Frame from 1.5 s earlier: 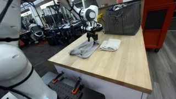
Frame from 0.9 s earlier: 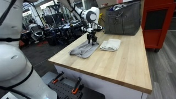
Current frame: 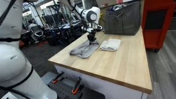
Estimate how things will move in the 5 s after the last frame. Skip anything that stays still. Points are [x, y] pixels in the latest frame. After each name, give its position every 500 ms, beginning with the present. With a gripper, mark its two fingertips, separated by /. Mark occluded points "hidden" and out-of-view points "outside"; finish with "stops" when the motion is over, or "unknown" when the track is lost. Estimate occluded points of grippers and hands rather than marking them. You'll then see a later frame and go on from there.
grey towel: [85, 49] [85, 49] [85, 49] [85, 49] [85, 49] [85, 49] [85, 49] [85, 48] [85, 48] [84, 47] [82, 46]
gripper: [91, 45]/[90, 45] [92, 45]/[90, 44] [95, 45]/[90, 42] [96, 45]/[91, 42] [95, 45]/[93, 44] [92, 44]/[92, 44] [90, 43]/[90, 43] [86, 38]/[86, 38] [79, 38]/[79, 38] [74, 37]/[74, 37] [70, 35]/[70, 35]

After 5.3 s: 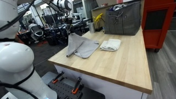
grey towel: [82, 46] [81, 46] [79, 46] [78, 47] [78, 48] stops
gripper: [69, 35]/[69, 35] [69, 34]/[69, 34] [65, 32]/[65, 32] [63, 29]/[62, 29] [70, 29]/[67, 27] [85, 32]/[81, 30] [91, 42]/[90, 39] [92, 45]/[92, 42] [90, 44]/[91, 41] [90, 42]/[90, 40] [91, 40]/[91, 40]

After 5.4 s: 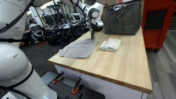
grey towel: [79, 49] [80, 49] [82, 48] [82, 48] [82, 48] [82, 48] [82, 48] [83, 48] [84, 48] stops
gripper: [92, 38]/[92, 38] [96, 38]/[96, 37] [99, 37]/[99, 37] [98, 37]/[98, 35] [88, 41]/[89, 38] [81, 46]/[82, 44] [80, 46]/[80, 46] [81, 46]/[81, 46] [86, 46]/[86, 46] [86, 45]/[86, 43] [78, 41]/[78, 38]

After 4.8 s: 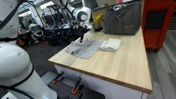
gripper: [81, 42]/[81, 40] [76, 41]/[76, 40] [75, 45]/[75, 45] [74, 47]/[74, 47] [72, 48]/[72, 48] [68, 48]/[68, 48] [66, 49]/[66, 49] [68, 46]/[68, 46] [73, 38]/[73, 38] [77, 36]/[77, 36] [78, 39]/[78, 38]

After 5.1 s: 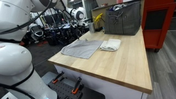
gripper: [78, 39]/[78, 39] [78, 41]/[78, 41] [78, 41]/[78, 41] [77, 41]/[77, 41] [75, 39]/[75, 39] [78, 41]/[78, 41] [77, 41]/[77, 41] [76, 41]/[76, 41] [76, 37]/[76, 37] [73, 39]/[73, 39] [73, 38]/[72, 38]

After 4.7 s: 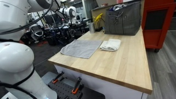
gripper: [73, 39]/[73, 39] [73, 39]/[71, 39] [77, 40]/[74, 39] [75, 46]/[73, 44] [71, 45]/[70, 44] [67, 45]/[66, 42] [59, 51]/[60, 47] [57, 54]/[59, 49] [58, 55]/[59, 50] [60, 53]/[61, 50] [57, 51]/[57, 51]

